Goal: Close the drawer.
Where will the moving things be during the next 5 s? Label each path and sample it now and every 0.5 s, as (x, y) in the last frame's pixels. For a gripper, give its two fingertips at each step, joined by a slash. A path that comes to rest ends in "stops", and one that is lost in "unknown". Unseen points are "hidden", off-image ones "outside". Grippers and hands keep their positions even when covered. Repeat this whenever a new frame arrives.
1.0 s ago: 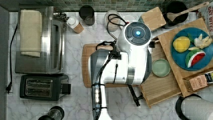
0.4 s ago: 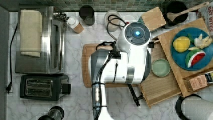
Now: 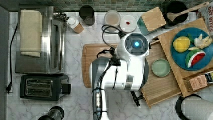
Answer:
wooden drawer with black handle: (155, 73) (155, 73) (155, 73) (155, 73) (155, 73) (155, 73) (155, 73) (155, 73) (155, 73) (159, 71) (164, 69)
small green bowl: (161, 68) (161, 68) (161, 68) (161, 68) (161, 68) (161, 68) (161, 68) (161, 68) (161, 68) (165, 66) (170, 64)
gripper: (120, 59)/(118, 58) (116, 68)/(113, 67) (112, 72)/(109, 72) (109, 76)/(106, 77) (111, 84)/(109, 85) (112, 87)/(110, 88) (116, 85)/(113, 86) (120, 85)/(118, 86) (126, 86)/(124, 88) (130, 85)/(128, 87) (135, 84)/(133, 85)

